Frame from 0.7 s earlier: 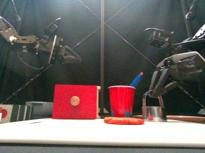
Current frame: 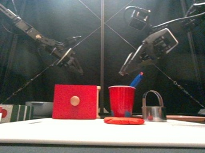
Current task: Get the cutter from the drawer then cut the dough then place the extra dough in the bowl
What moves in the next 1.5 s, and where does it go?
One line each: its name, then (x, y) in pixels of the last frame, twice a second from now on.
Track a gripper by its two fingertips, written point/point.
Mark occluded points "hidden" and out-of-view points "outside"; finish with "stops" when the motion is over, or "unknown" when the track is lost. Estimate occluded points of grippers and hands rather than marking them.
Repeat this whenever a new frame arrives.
robot's left gripper: (79, 71)/(82, 70) (83, 86)/(84, 86) (84, 94)/(84, 94) (85, 95)/(85, 95)
robot's right gripper: (129, 64)/(122, 69) (97, 74)/(96, 74) (73, 90)/(73, 90) (61, 96)/(61, 96)

